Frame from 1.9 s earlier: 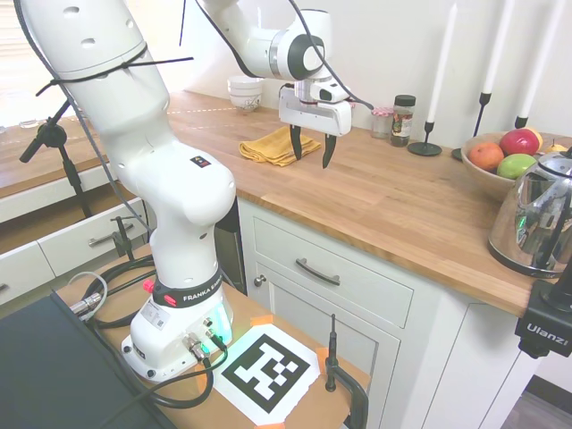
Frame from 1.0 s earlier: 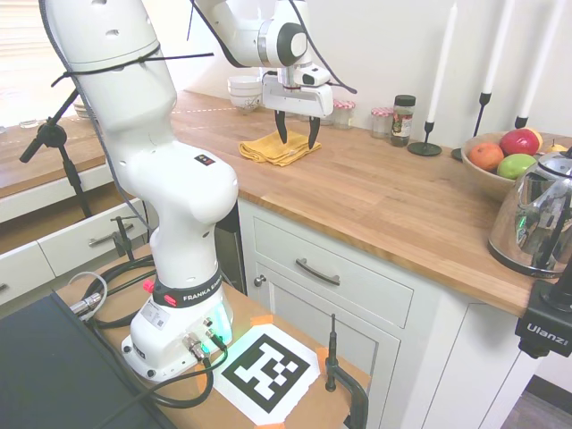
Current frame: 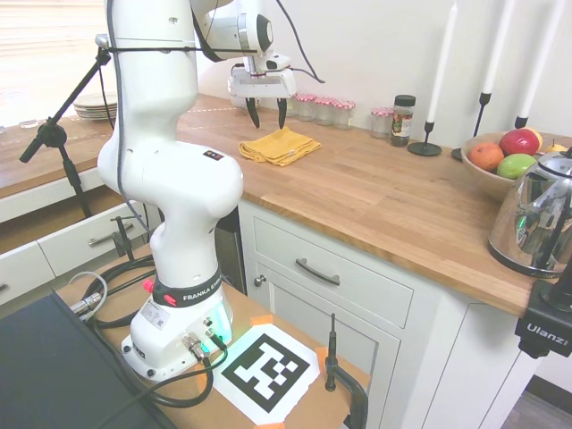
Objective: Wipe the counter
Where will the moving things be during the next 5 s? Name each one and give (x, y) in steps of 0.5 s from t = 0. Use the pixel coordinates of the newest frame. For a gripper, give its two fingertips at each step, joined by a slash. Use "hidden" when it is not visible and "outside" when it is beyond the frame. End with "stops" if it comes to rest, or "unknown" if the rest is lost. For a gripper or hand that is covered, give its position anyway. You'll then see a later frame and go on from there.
gripper: (282, 124)/(260, 123) (281, 133)/(260, 132) (280, 140)/(260, 139) (281, 138)/(262, 137) (281, 137)/(272, 136) (282, 135)/(273, 134) (277, 134)/(277, 134) (278, 132)/(278, 132) (287, 132)/(278, 130) (294, 135)/(276, 133) (299, 141)/(279, 138)

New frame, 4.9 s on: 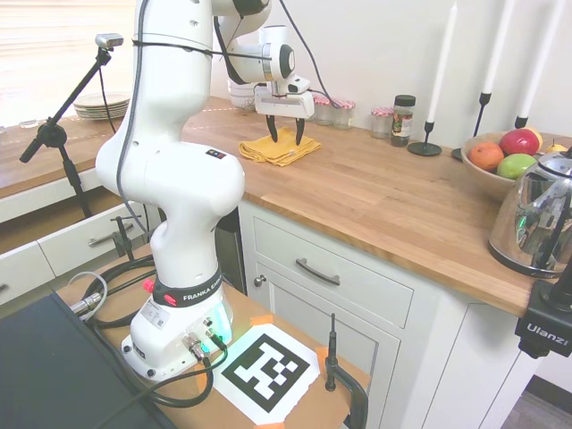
yellow cloth: (280, 147) (282, 147) (284, 147) (286, 147) (298, 149) (310, 151) (326, 154) (356, 161) (378, 168) (392, 173) (389, 173)
gripper: (298, 140)/(278, 137) (300, 142)/(280, 139) (304, 142)/(285, 140) (301, 141)/(291, 140) (297, 141)/(295, 141) (308, 142)/(307, 141) (337, 146)/(336, 146) (371, 155)/(370, 155) (392, 163)/(390, 163) (410, 172)/(409, 171) (412, 173)/(411, 172)

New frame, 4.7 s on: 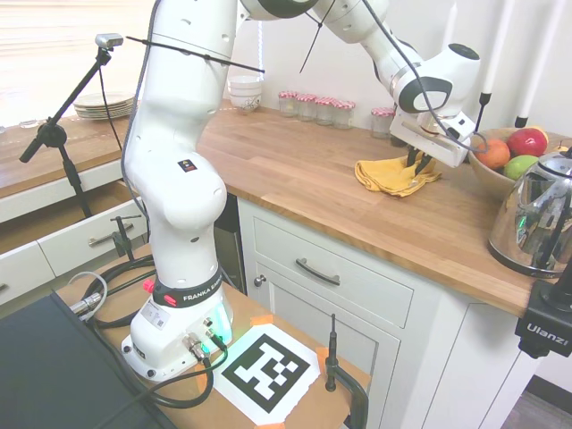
yellow cloth: (397, 175) (383, 171) (369, 167) (340, 159) (312, 152) (290, 147) (272, 144) (267, 143) (267, 144) (271, 144) (274, 145)
gripper: (413, 173)/(411, 173) (411, 172)/(410, 172) (388, 164)/(387, 164) (352, 154)/(351, 154) (325, 148)/(324, 147) (303, 143)/(302, 143) (283, 139)/(282, 139) (277, 138)/(276, 138) (282, 139)/(275, 138) (290, 140)/(276, 138) (299, 141)/(280, 138)

